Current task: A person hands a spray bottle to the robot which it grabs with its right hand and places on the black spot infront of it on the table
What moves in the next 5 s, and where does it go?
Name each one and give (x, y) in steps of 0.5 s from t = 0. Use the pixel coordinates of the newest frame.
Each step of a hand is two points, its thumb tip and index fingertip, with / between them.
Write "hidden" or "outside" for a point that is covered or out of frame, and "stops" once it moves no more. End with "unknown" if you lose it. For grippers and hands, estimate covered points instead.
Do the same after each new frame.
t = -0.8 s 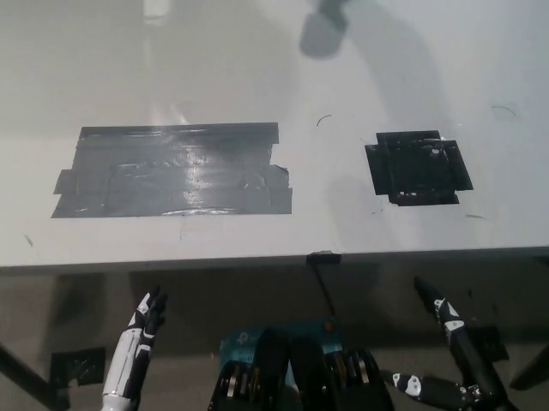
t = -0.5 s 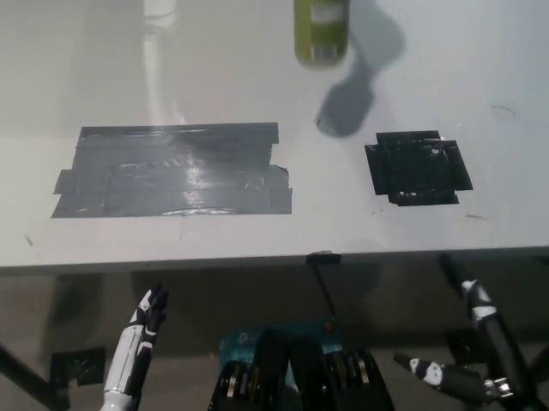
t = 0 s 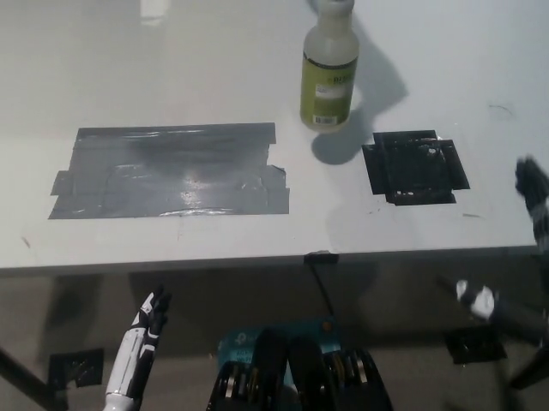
spray bottle with green label: (329, 62) (340, 63) (341, 61) (339, 59) (342, 56) (337, 53) (338, 47) (368, 49) (429, 83) (460, 108) (442, 108)
left robot hand: (165, 316)/(161, 286) (169, 318)/(167, 288) (177, 320)/(176, 289) (182, 315)/(181, 284) (183, 309)/(182, 278) stops
right robot hand: (437, 280)/(528, 158) (393, 156)/(464, 47) (346, 81)/(410, 1) (315, 71)/(372, 0) (307, 82)/(358, 7) (296, 80)/(355, 12) (297, 57)/(355, 17) (330, 50)/(386, 31) (389, 89)/(444, 78) (419, 114)/(473, 109) (404, 120)/(457, 92)

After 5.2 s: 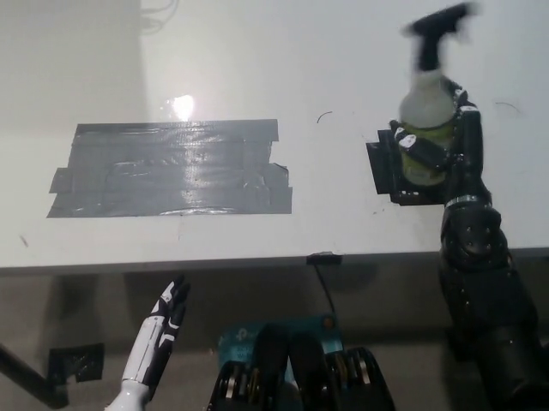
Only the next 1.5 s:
spray bottle with green label: (428, 107) (413, 103) (423, 109) (424, 109)
right robot hand: (393, 122)/(444, 79) (384, 140)/(430, 83) (383, 158)/(437, 104) (403, 179)/(458, 101)

